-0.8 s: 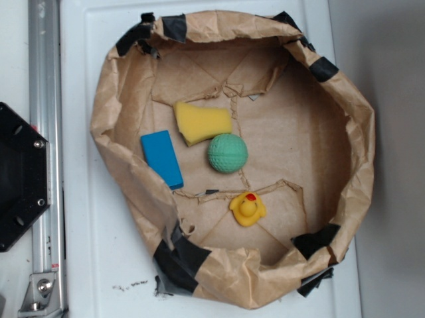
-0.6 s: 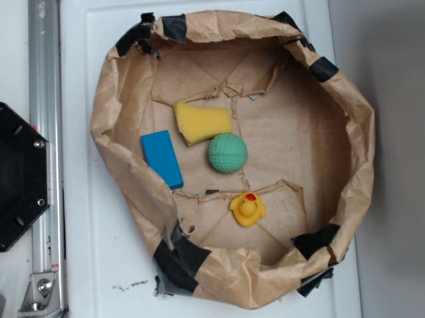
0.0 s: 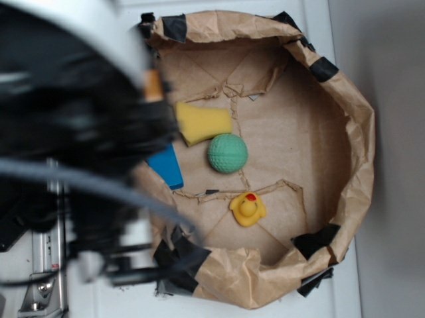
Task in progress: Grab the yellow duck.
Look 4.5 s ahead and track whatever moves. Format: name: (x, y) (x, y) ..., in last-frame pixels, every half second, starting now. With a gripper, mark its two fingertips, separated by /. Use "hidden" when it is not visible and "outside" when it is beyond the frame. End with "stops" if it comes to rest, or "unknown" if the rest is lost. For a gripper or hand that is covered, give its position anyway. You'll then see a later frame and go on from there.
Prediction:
black robot gripper: (86, 129)/(163, 133) (231, 107)/(298, 117) (246, 120)/(307, 134) (242, 134)/(298, 148) (238, 175)/(294, 187) (234, 172)/(288, 182) (243, 174)/(296, 184) (242, 184)/(293, 193) (232, 194)/(278, 202) (230, 198)/(270, 205)

